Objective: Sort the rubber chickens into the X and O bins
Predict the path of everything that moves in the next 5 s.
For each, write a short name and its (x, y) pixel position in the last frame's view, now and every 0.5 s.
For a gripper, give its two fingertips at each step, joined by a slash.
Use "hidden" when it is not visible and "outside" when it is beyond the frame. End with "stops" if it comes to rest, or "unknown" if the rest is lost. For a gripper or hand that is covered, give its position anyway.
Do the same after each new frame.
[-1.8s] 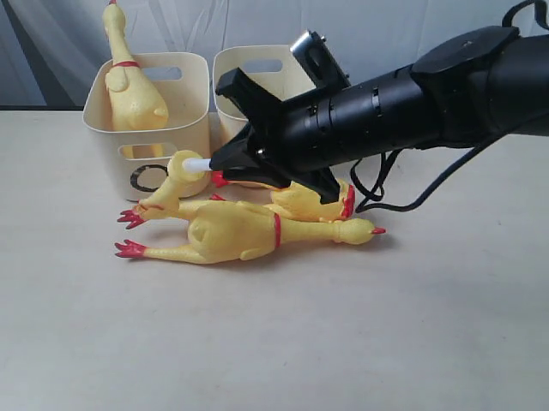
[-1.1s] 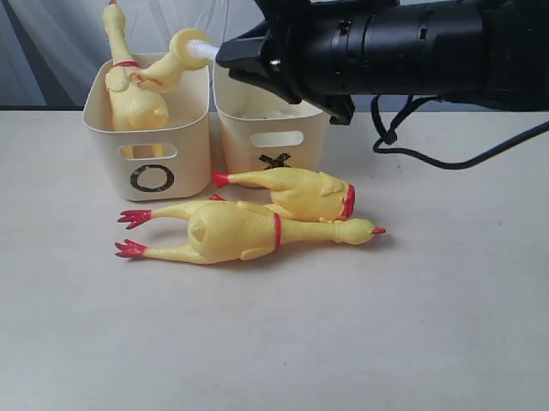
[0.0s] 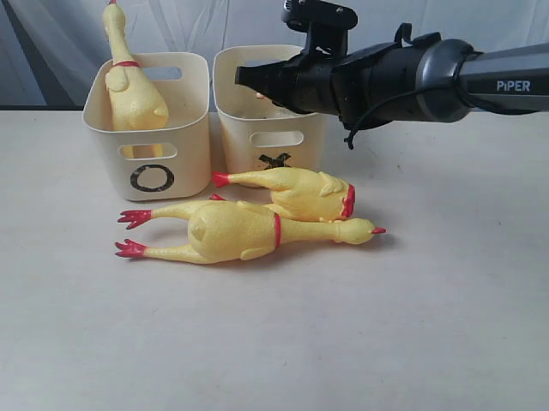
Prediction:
detached rubber chicken head: (269, 94) (268, 124) stops
headless rubber chicken body: (296, 193) (296, 193) (296, 191) (296, 191) (296, 191) (296, 191) (296, 191) (296, 191) (296, 191) (292, 189) (287, 185)
robot's right gripper: (275, 87)/(285, 88) (261, 86)/(298, 90) (240, 43)/(281, 49) (209, 90)/(245, 74) (270, 162)/(302, 138) (301, 171)/(332, 145) (310, 210)/(337, 182) (320, 184)/(366, 151) (309, 200)/(356, 168) (307, 209)/(348, 180) (319, 204)/(339, 188)

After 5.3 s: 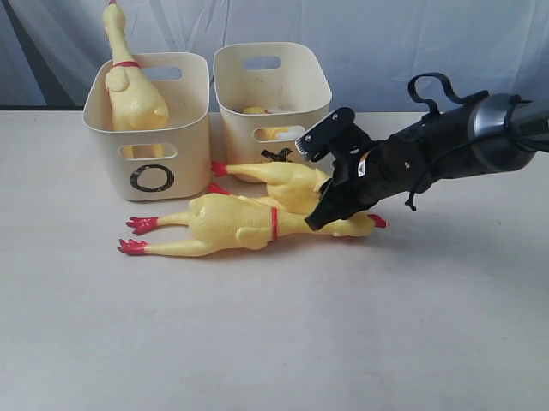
headless rubber chicken body: (288, 187) (296, 189) (299, 186) (287, 141) (278, 64) (319, 32) (299, 44) (278, 56) (261, 68) (257, 85) (252, 97)
whole rubber chicken: (244, 225) (245, 226) (245, 236) (246, 231) stops
robot's right gripper: (323, 206)/(340, 191) (334, 204)/(347, 185) (342, 193)/(353, 173) (341, 159)/(355, 140) (314, 80)/(336, 75) (333, 69)/(355, 72) (305, 42)/(324, 47) (286, 62)/(304, 66) (279, 67)/(304, 73) (267, 62)/(308, 70) (287, 31)/(288, 31)

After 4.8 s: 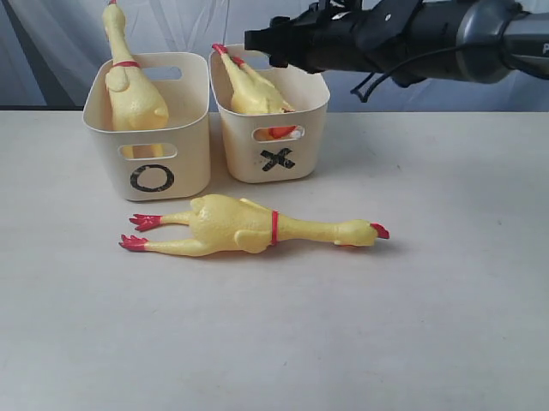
whole rubber chicken: (246, 228) (246, 228) (246, 228) (246, 228) (246, 228) (246, 228) (246, 228) (246, 228) (249, 221) (253, 212) (242, 159)
robot's left gripper: outside outside (114, 206)/(118, 213) (169, 178)/(188, 223) (278, 191)/(289, 236) (315, 194)/(325, 231) (318, 212)/(319, 249) (315, 210)/(315, 245) (316, 214)/(315, 241) (325, 201)/(327, 215) (319, 111)/(327, 123)
robot's right gripper: (264, 46)/(300, 47) (338, 45)/(339, 45) (392, 98)/(393, 98) (444, 152)/(444, 152) (468, 159)/(469, 159) stops

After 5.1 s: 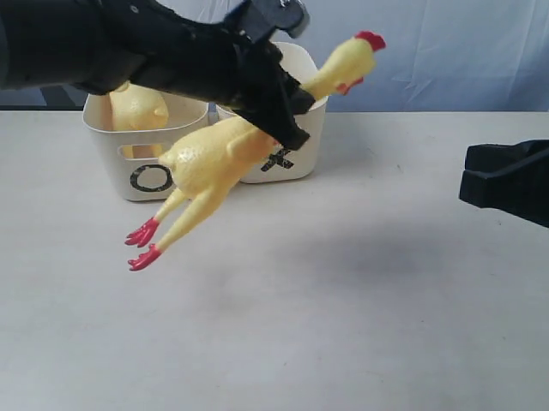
whole rubber chicken: (238, 146) (146, 94) (56, 45) (58, 29) (59, 13) (101, 9) (138, 22) (153, 40) (168, 59) (176, 73) (178, 84)
robot's left gripper: (304, 90)/(313, 101) (217, 3)/(228, 10) outside outside outside outside outside outside outside outside (197, 17)/(203, 14)

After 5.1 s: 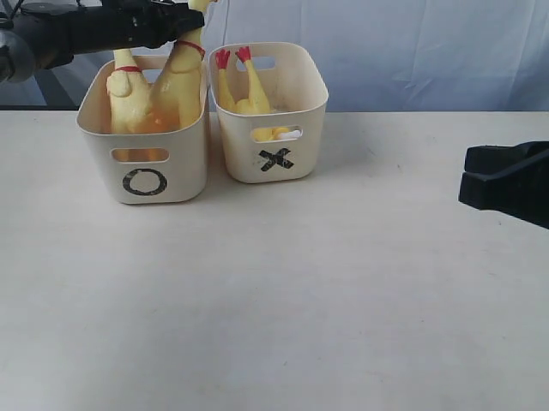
robot's left gripper: (197, 21)/(204, 18) (192, 25)/(211, 17) (156, 29)/(180, 31) (111, 57)/(124, 58) (69, 44)/(70, 44) (2, 41)/(2, 41) outside outside outside outside outside
robot's right gripper: (469, 158)/(470, 158) (469, 159)/(469, 159) (468, 161)/(469, 161) (466, 167)/(467, 167) (464, 173)/(465, 173) (463, 175)/(464, 175) (463, 175)/(464, 175) outside outside outside outside

